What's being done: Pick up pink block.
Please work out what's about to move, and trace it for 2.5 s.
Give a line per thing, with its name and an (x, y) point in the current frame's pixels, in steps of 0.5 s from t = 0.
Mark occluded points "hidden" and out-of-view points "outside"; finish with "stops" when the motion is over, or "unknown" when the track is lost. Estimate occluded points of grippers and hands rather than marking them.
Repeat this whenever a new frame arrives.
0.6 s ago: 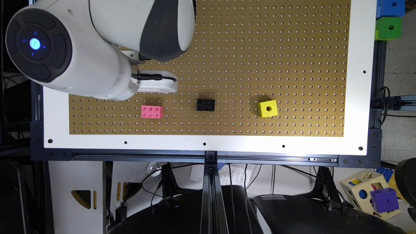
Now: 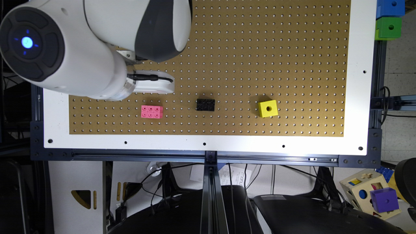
gripper: (143, 89) (143, 95) (147, 106) (152, 108) stops

